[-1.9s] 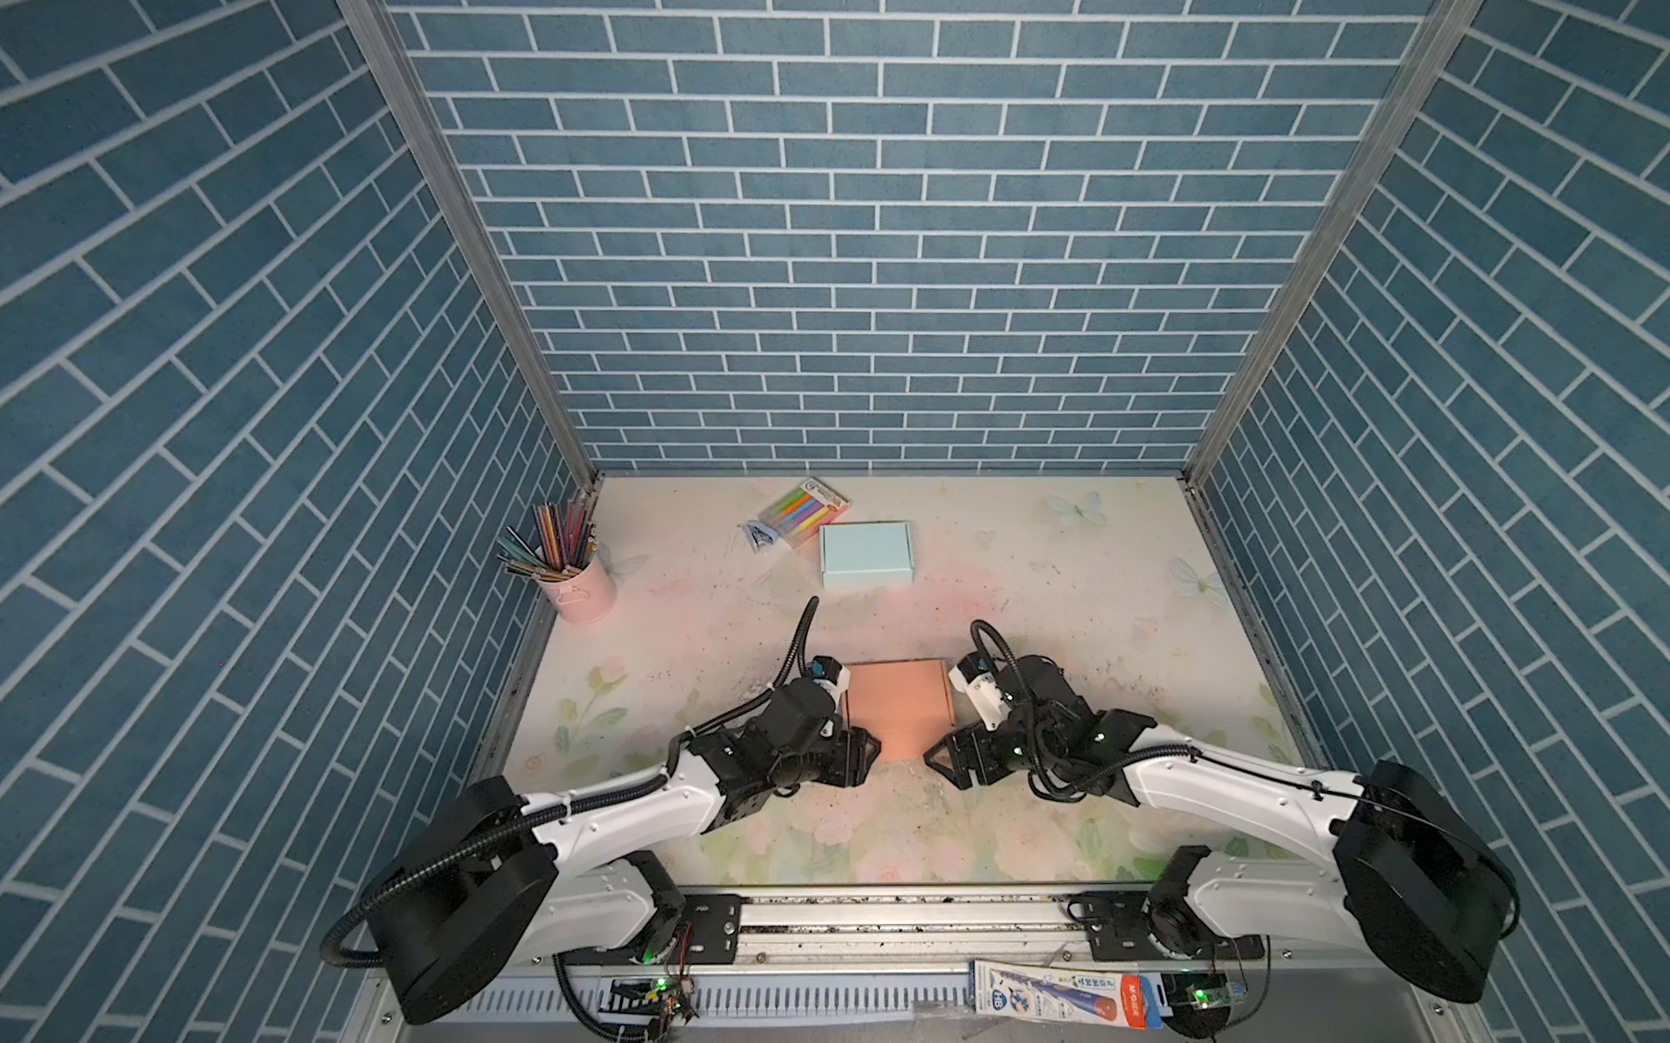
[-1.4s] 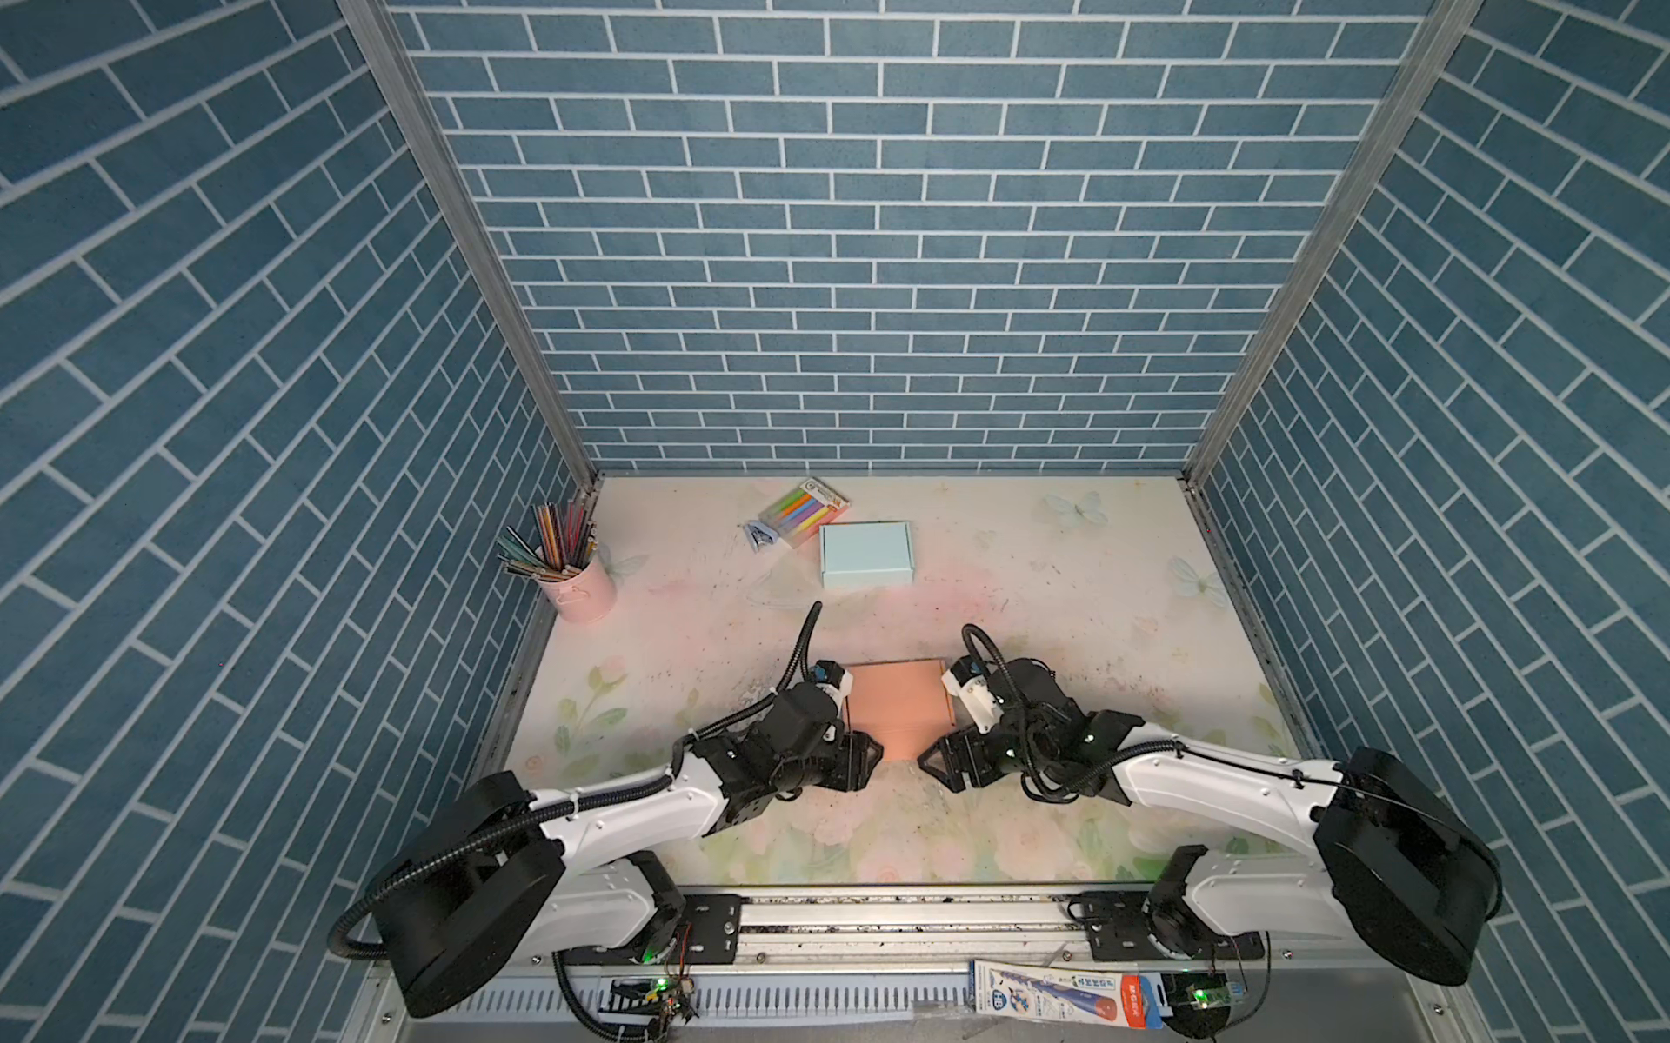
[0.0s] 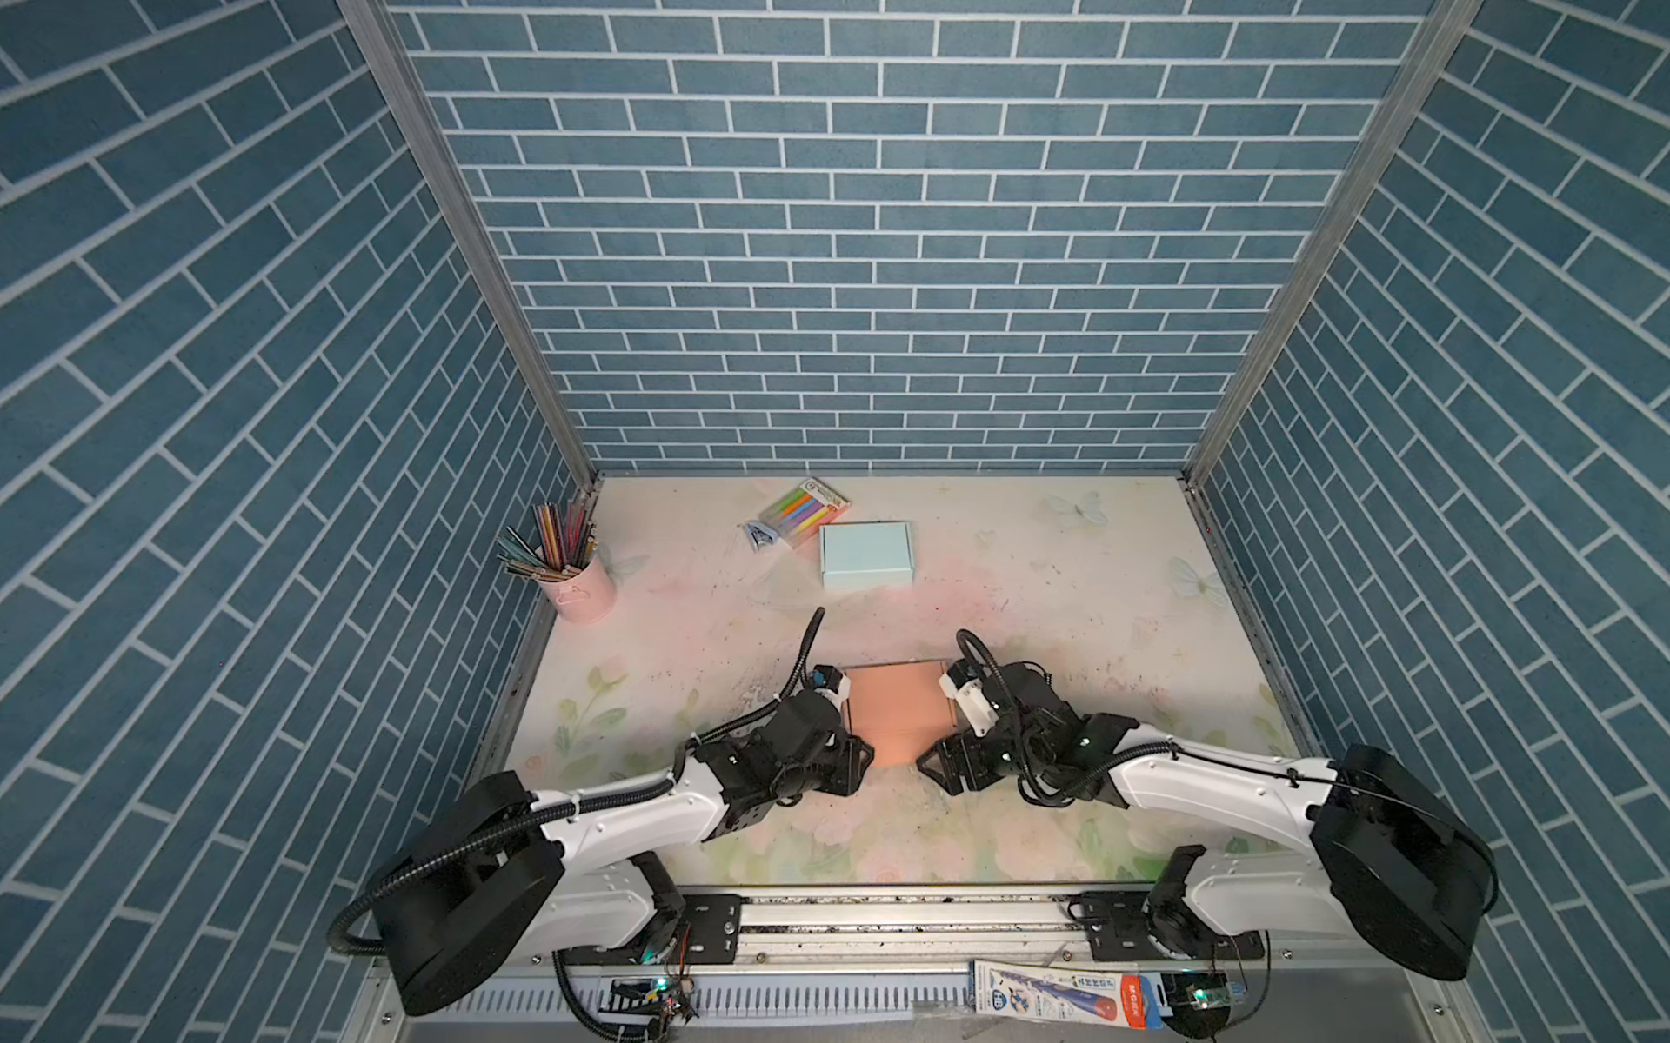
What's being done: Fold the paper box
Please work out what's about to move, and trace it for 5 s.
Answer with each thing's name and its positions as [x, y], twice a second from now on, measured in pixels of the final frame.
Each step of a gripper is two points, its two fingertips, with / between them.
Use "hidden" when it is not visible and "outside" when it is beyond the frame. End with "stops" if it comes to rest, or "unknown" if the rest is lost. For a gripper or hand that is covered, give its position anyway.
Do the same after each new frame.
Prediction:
robot's left gripper: [848, 750]/[873, 754] [849, 752]/[870, 756] [848, 753]/[868, 756] [850, 747]/[868, 750] [848, 741]/[866, 743] [848, 738]/[865, 740] [826, 737]/[845, 740] [866, 726]/[878, 729] [889, 730]/[900, 734] stops
robot's right gripper: [919, 765]/[959, 747] [919, 767]/[959, 749] [920, 769]/[960, 752] [921, 763]/[961, 746] [922, 758]/[962, 741] [921, 755]/[961, 738] [936, 760]/[981, 740] [929, 663]/[976, 648] [920, 649]/[959, 638] [905, 667]/[936, 659] [907, 679]/[936, 670]

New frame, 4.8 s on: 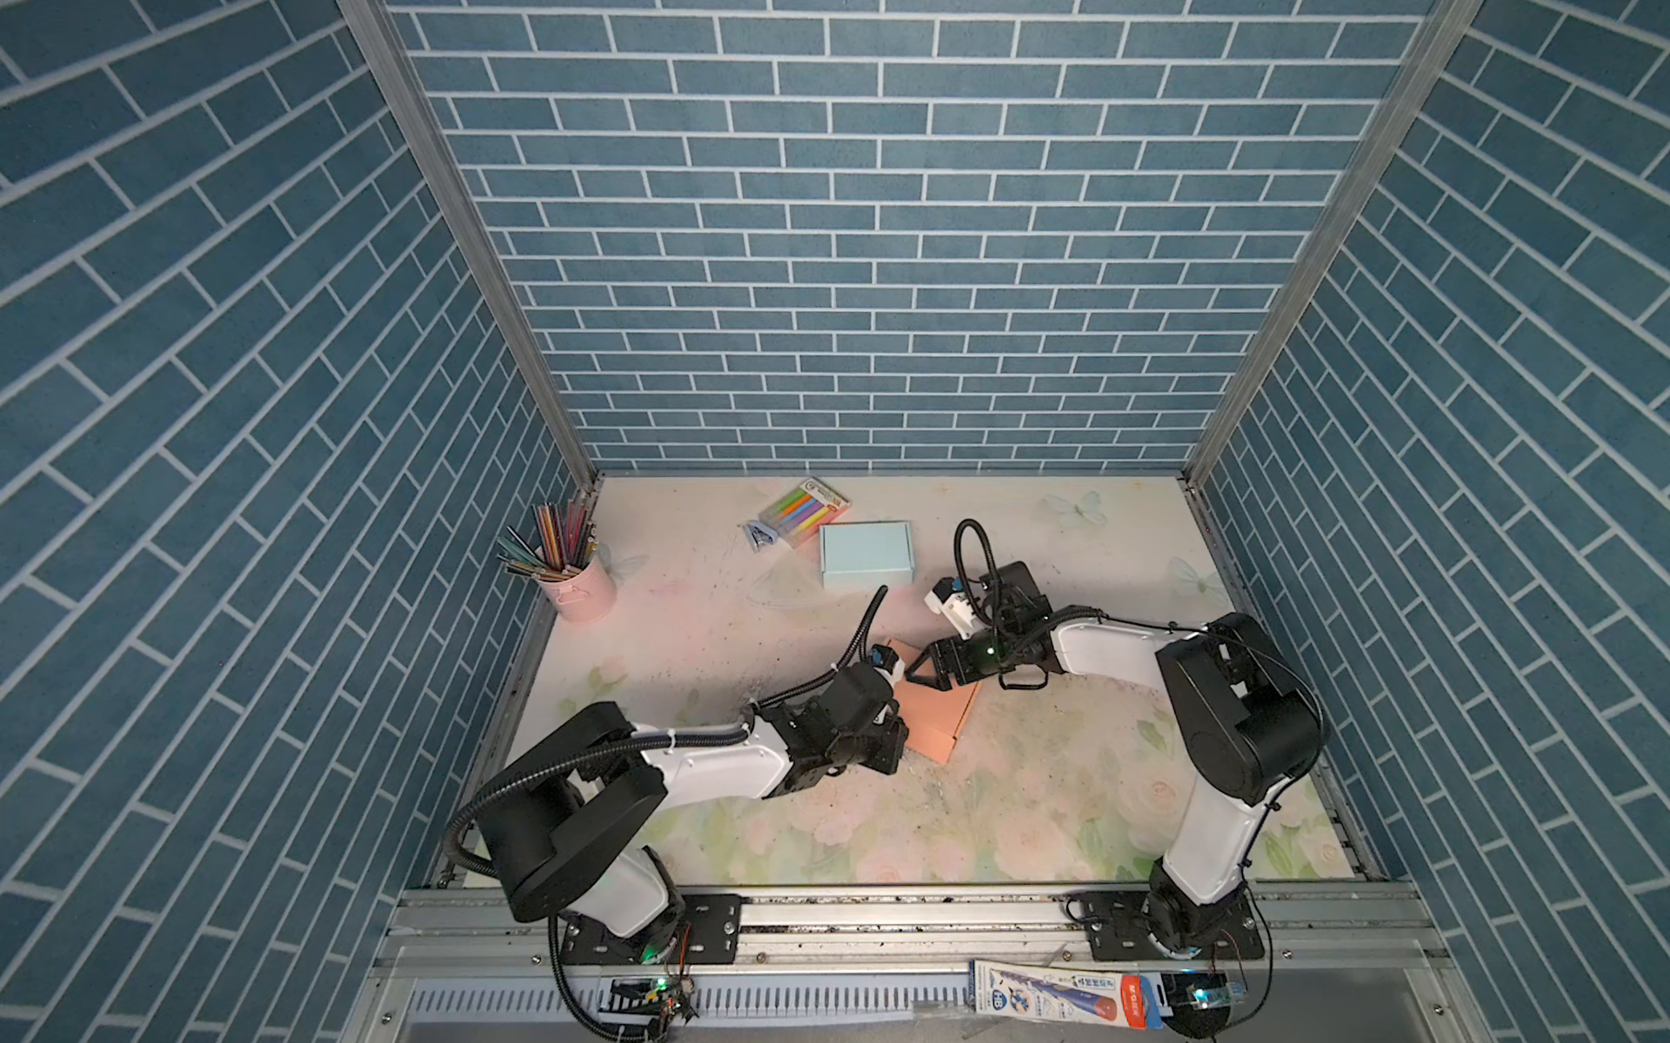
robot's left gripper: [896, 730]/[906, 733] [899, 727]/[908, 730] [883, 735]/[892, 738] [838, 716]/[852, 718] [822, 665]/[830, 665] [840, 663]/[847, 663] [857, 682]/[864, 683] [856, 713]/[863, 714] [887, 767]/[895, 769] [875, 773]/[884, 776] [849, 720]/[856, 722]
robot's right gripper: [906, 677]/[935, 668] [906, 680]/[934, 670] [908, 686]/[937, 674] [926, 653]/[961, 639] [978, 707]/[987, 704] [972, 743]/[980, 740] [972, 728]/[982, 725] [966, 702]/[976, 699] [959, 676]/[970, 673] [978, 675]/[993, 672] [966, 729]/[980, 723]

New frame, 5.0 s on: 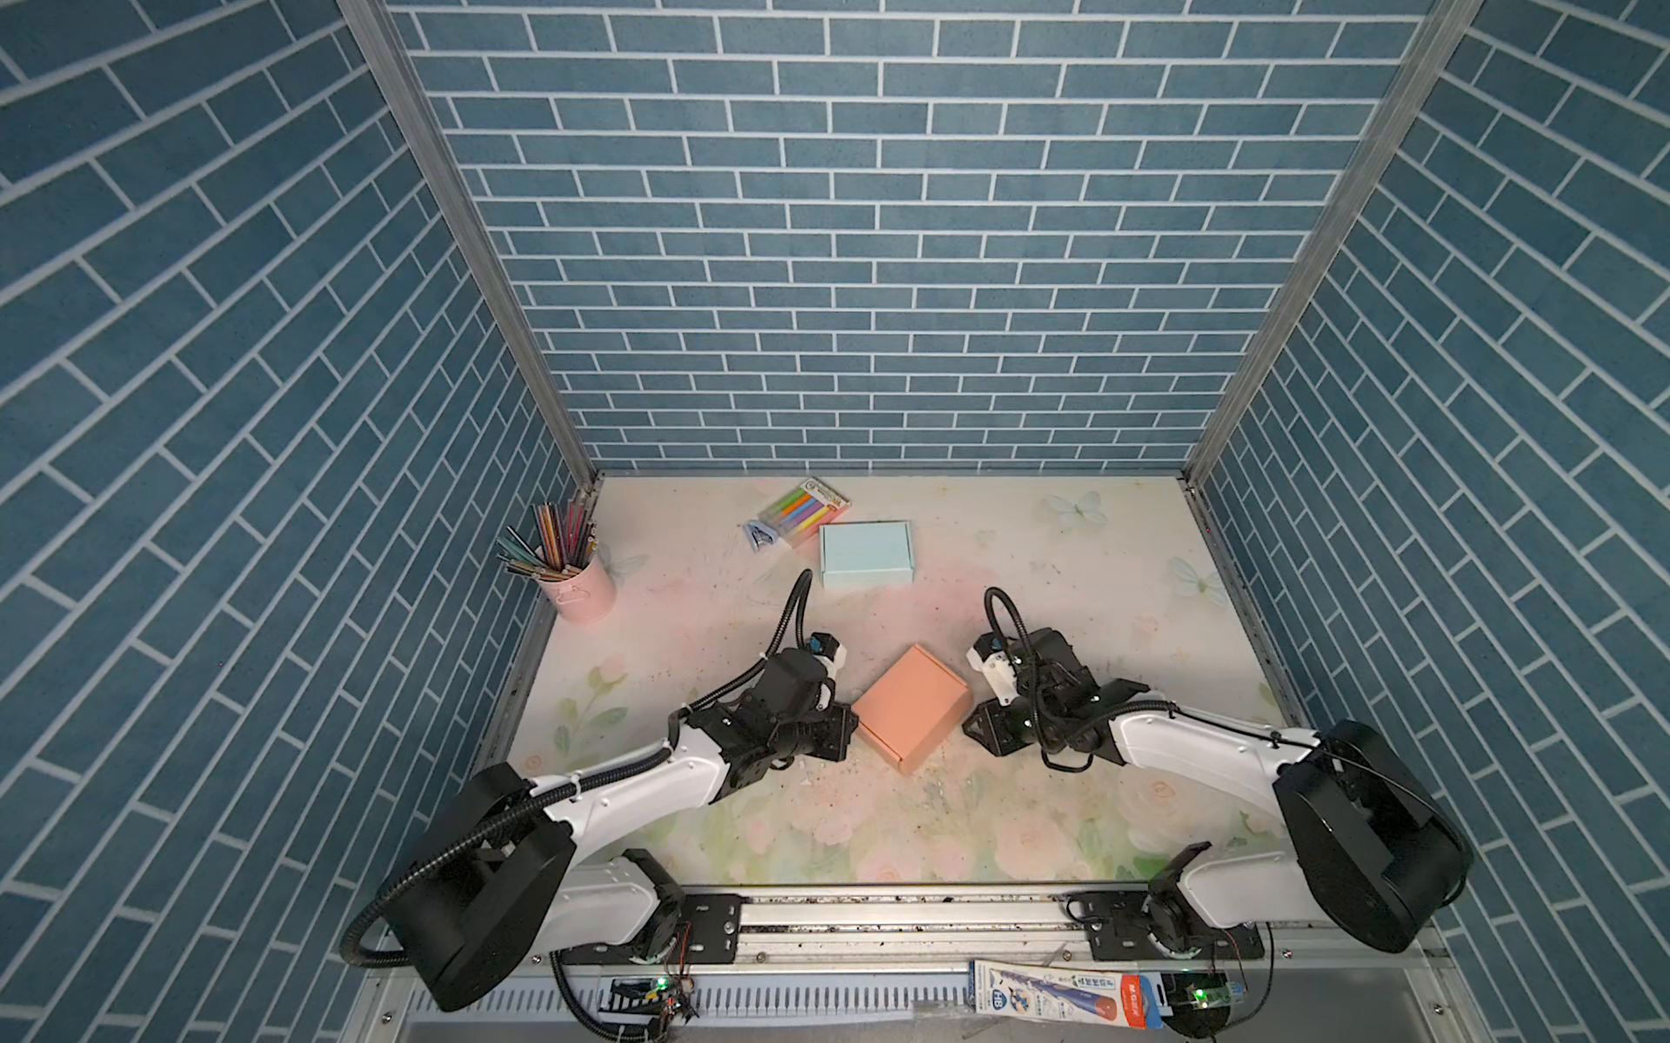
robot's left gripper: [849, 720]/[856, 722] [837, 682]/[844, 683] [847, 695]/[854, 696] [855, 722]/[862, 723] [851, 742]/[858, 743] [865, 753]/[872, 754] [866, 752]/[873, 753] [859, 752]/[866, 753] [846, 692]/[853, 692] [868, 701]/[874, 701] [868, 712]/[874, 712]
robot's right gripper: [966, 729]/[980, 723] [957, 726]/[970, 721] [942, 703]/[954, 699] [939, 696]/[950, 692] [966, 733]/[974, 730] [949, 746]/[950, 746] [946, 747]/[947, 747] [948, 762]/[949, 762] [959, 732]/[961, 731] [948, 714]/[950, 713] [948, 733]/[949, 733]

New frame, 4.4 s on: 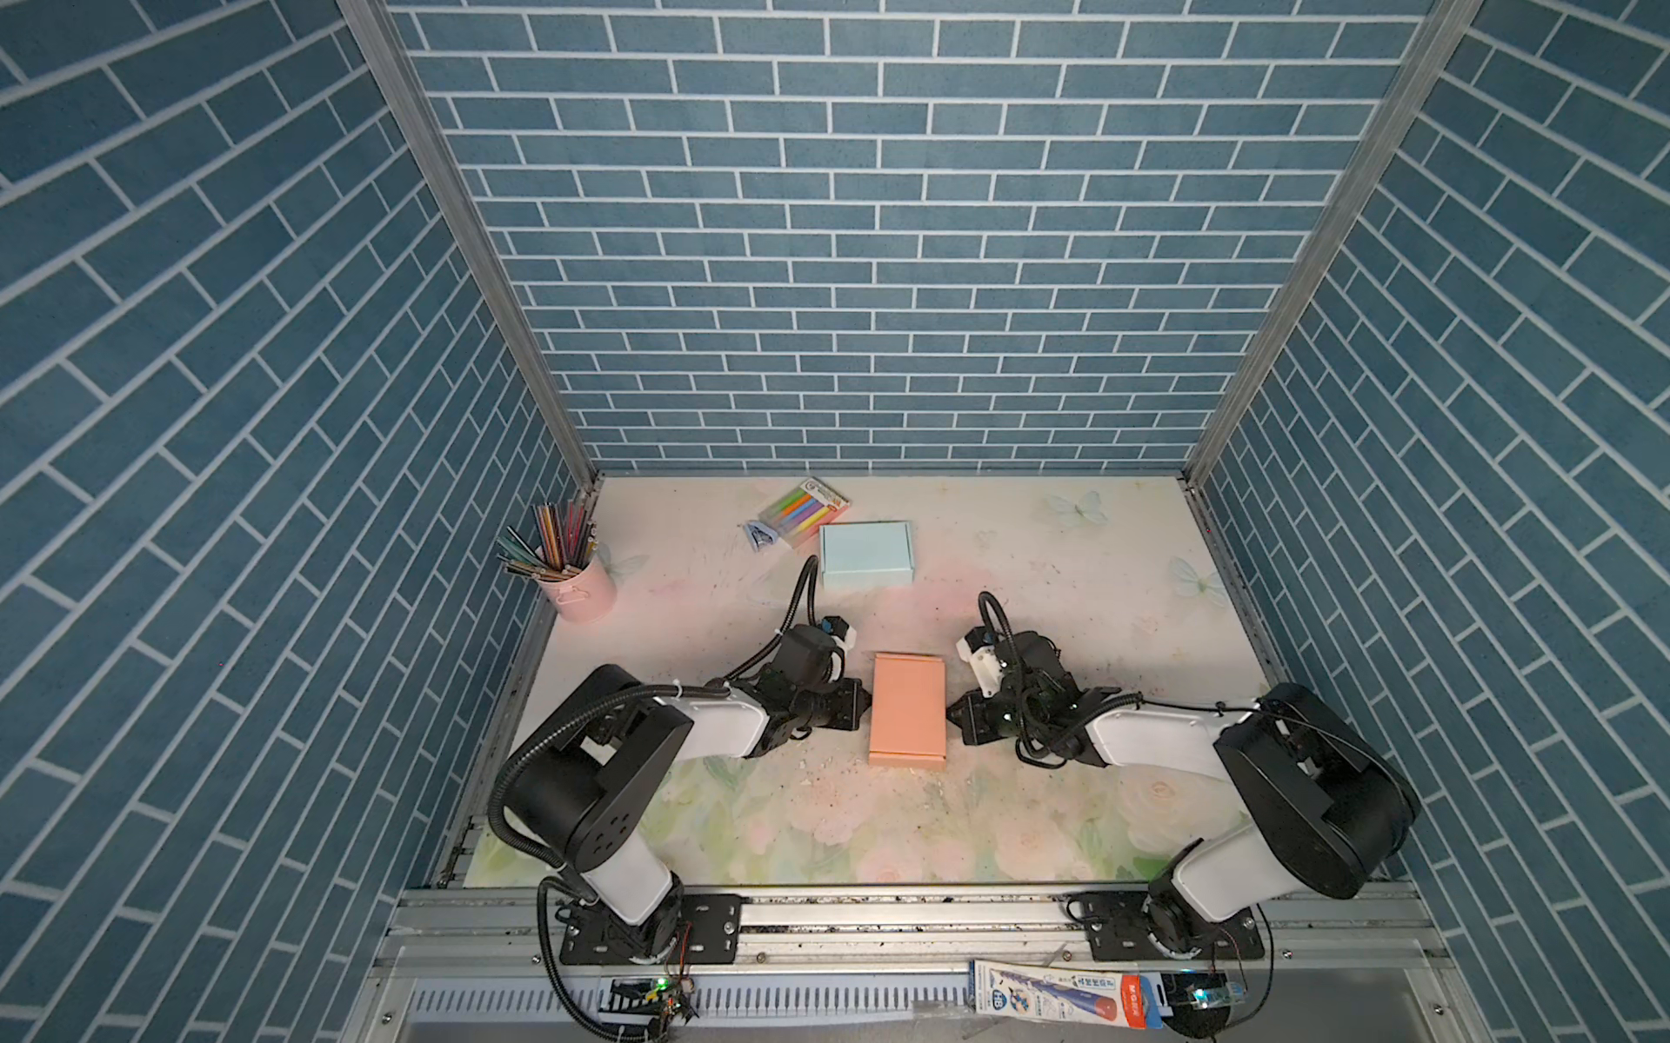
robot's left gripper: [865, 700]/[872, 701] [869, 702]/[876, 702] [855, 728]/[861, 728] [859, 683]/[865, 683] [877, 696]/[883, 696] [878, 693]/[884, 693] [849, 707]/[855, 706] [867, 730]/[873, 730] [872, 737]/[878, 737] [863, 719]/[870, 719] [855, 752]/[862, 753]

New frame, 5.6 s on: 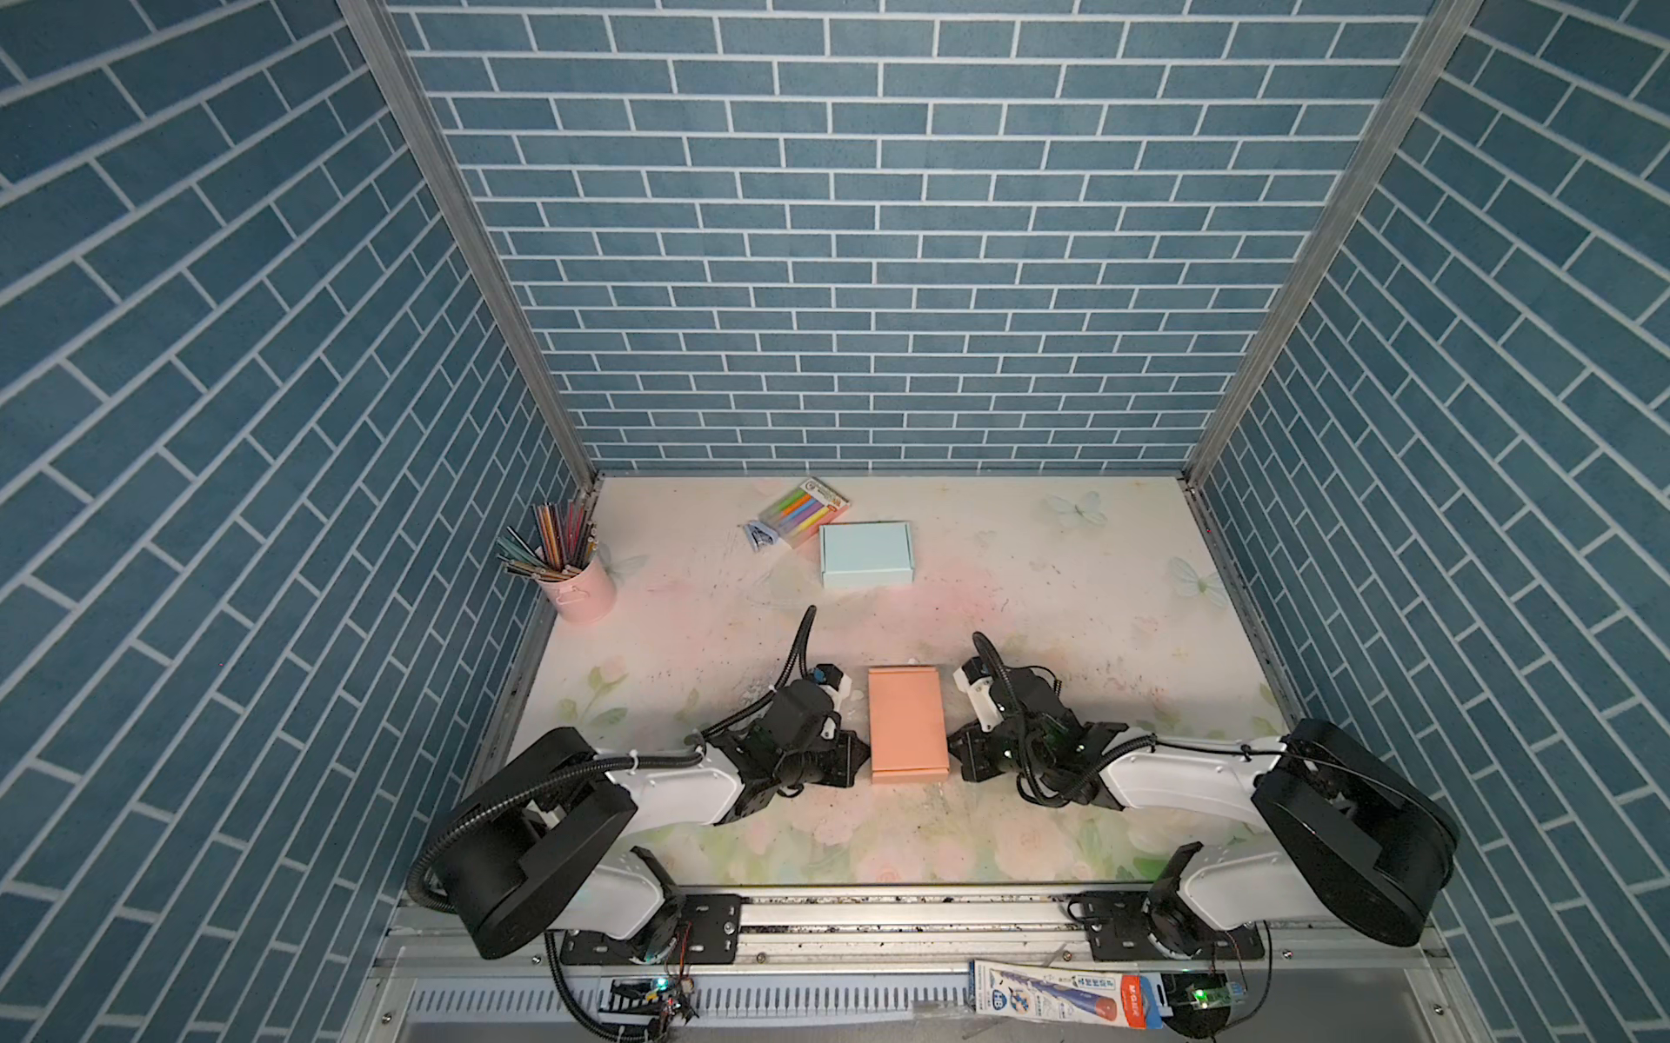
robot's left gripper: [863, 753]/[870, 754] [852, 759]/[859, 760] [855, 769]/[862, 770] [864, 774]/[871, 774] [867, 770]/[873, 770] [847, 756]/[859, 756] [838, 777]/[883, 782] [866, 803]/[899, 809] [880, 791]/[912, 796] [874, 772]/[903, 774] [876, 753]/[902, 754]
robot's right gripper: [945, 746]/[946, 745] [950, 761]/[952, 761] [945, 778]/[947, 778] [948, 773]/[949, 773] [949, 771]/[951, 770] [953, 779]/[961, 775] [930, 688]/[965, 670] [900, 653]/[933, 637] [896, 669]/[923, 656] [910, 689]/[928, 680] [940, 706]/[962, 697]

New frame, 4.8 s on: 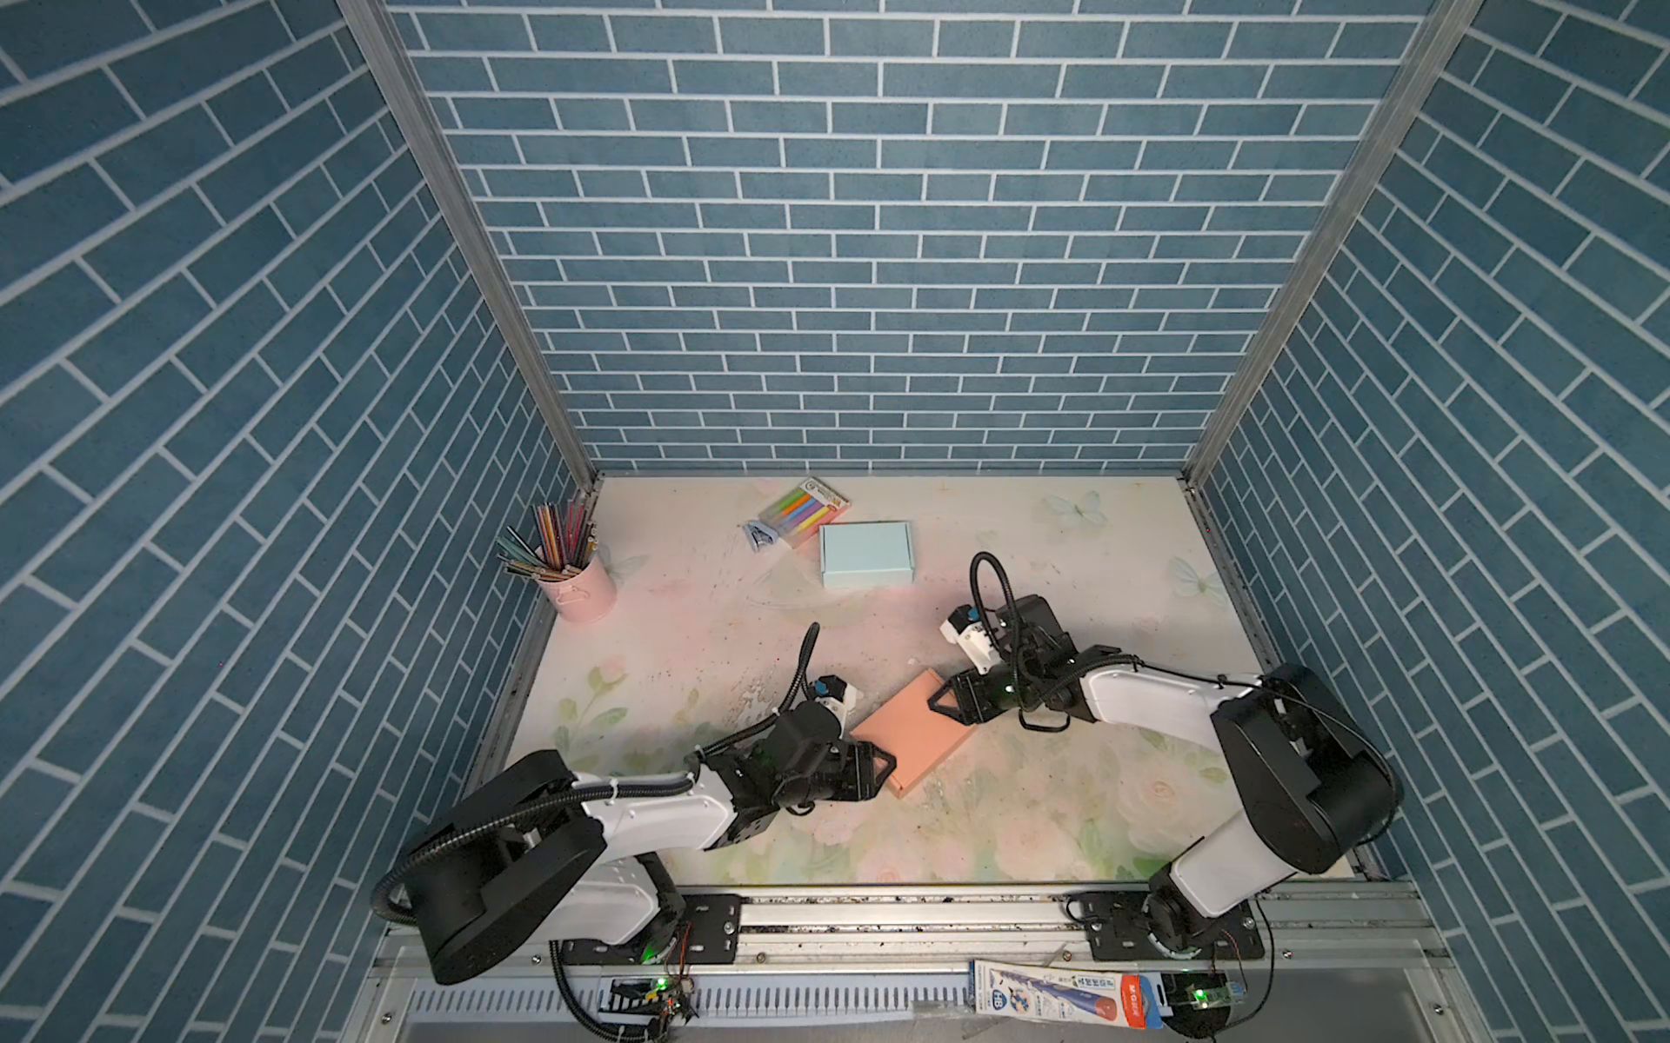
salmon paper box: [916, 730] [950, 712] [984, 670] [986, 649] [984, 647] [984, 647] [985, 645] [986, 644] [989, 622] [994, 602] [997, 589]
robot's left gripper: [867, 762]/[894, 762] [902, 729]/[929, 731] [935, 675]/[960, 677] [940, 632]/[964, 634] [925, 628]/[968, 634] [869, 682]/[913, 690] [839, 713]/[884, 719] stops
robot's right gripper: [929, 706]/[949, 697] [964, 692]/[989, 685] [1000, 656]/[1027, 654] [1005, 649]/[1032, 650] [997, 640]/[1041, 639] [974, 675]/[1007, 666] [955, 703]/[970, 699] [963, 682]/[976, 680] [971, 650]/[982, 649] [993, 635]/[1004, 634] [986, 621]/[996, 621]

